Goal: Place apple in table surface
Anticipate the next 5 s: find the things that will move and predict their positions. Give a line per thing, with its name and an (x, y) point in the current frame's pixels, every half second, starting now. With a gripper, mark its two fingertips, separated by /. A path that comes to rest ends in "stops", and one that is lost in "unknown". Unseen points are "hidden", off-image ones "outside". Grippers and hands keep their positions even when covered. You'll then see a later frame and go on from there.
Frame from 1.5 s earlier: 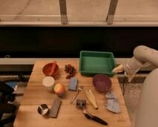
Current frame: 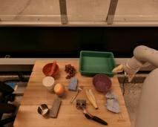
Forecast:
robot's right gripper: (115, 72)/(130, 80) (115, 72)/(130, 80) (113, 71)/(128, 79) (97, 70)/(113, 74) (86, 72)/(102, 74) (86, 72)/(102, 74) (77, 73)/(93, 73) (65, 80)/(81, 78) (55, 87)/(70, 82) (52, 92)/(67, 85) (56, 88)/(68, 83)

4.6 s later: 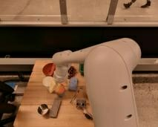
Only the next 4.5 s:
red-yellow apple: (60, 89) (60, 89) (60, 90) (61, 88) (65, 79) (68, 75) (75, 75) (81, 74) (85, 74) (86, 76)
small blue cup: (60, 92) (60, 92) (61, 92) (62, 91) (66, 89) stops
robot's right gripper: (52, 91)/(67, 85) (57, 88)/(67, 84) (57, 89)/(67, 85) (61, 86)/(66, 84) (65, 77)/(66, 76) (69, 71)/(70, 71) (76, 69)/(77, 69) (83, 72)/(84, 72) (83, 71)/(92, 73) (83, 72)/(95, 75)

